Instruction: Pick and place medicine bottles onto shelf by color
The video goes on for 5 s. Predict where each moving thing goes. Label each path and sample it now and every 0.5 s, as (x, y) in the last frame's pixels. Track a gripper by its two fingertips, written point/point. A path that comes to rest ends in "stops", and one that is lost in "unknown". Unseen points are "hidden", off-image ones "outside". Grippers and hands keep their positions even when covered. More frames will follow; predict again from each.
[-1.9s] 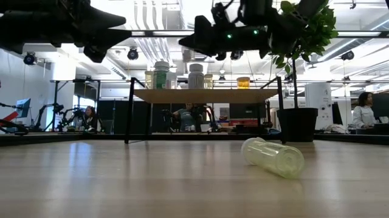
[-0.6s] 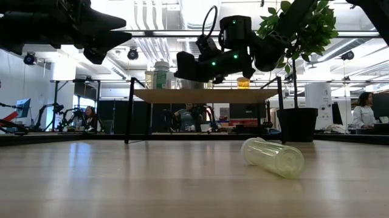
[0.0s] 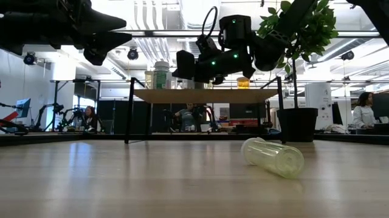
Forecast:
robot's left gripper: (131, 36)/(126, 25) (131, 36)/(126, 25) (131, 33)/(126, 22) (134, 23)/(129, 11) (138, 29)/(132, 17) (137, 25)/(131, 13) stops
robot's right gripper: (175, 74)/(185, 77) (177, 66)/(187, 68) (188, 39)/(195, 44) (295, 34)/(304, 48) outside outside outside outside outside outside outside

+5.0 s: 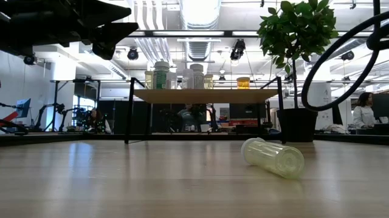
pink medicine bottle: hidden (308, 42) (289, 44) (253, 44) (238, 56) (241, 73) (242, 79) stops
robot's right gripper: outside outside/(381, 94) (275, 27)/(280, 28) (236, 35)/(240, 38) (231, 56)/(235, 57) (237, 67)/(242, 68) (235, 87)/(242, 87) (233, 79)/(243, 79) (228, 73)/(240, 72) (225, 45)/(238, 47) (275, 37)/(282, 52)

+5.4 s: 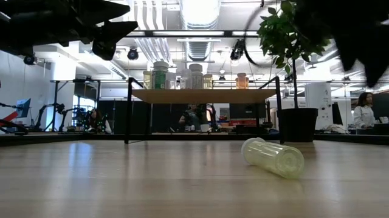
robot's right gripper: (346, 59)/(368, 76) outside outside outside outside outside outside outside outside outside outside

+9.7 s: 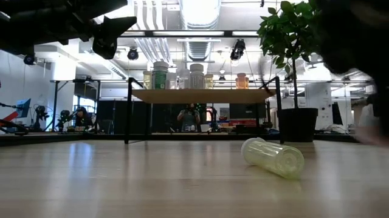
pink medicine bottle: (377, 132) (257, 37) (251, 55) (251, 63) (250, 70) (249, 73) (249, 76) (248, 78) (249, 78) stops
robot's right gripper: outside (245, 28)/(249, 31) (247, 54)/(252, 54) (243, 55)/(246, 56) (246, 69)/(250, 69) (247, 76)/(251, 77) (245, 77)/(249, 77) (244, 79)/(249, 79) (242, 80)/(248, 79) (243, 80)/(248, 80) (245, 79)/(251, 79)

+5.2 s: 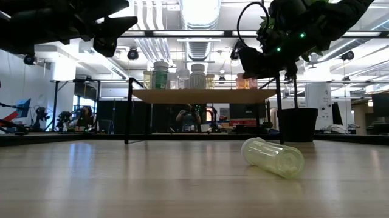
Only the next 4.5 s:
robot's right gripper: (244, 79)/(252, 80) (243, 79)/(253, 80) (248, 76)/(258, 77) (244, 69)/(253, 73) (253, 57)/(263, 61) (262, 60)/(267, 62) (256, 80)/(256, 80) (245, 68)/(245, 68) (263, 45)/(263, 45) (250, 66)/(250, 66)

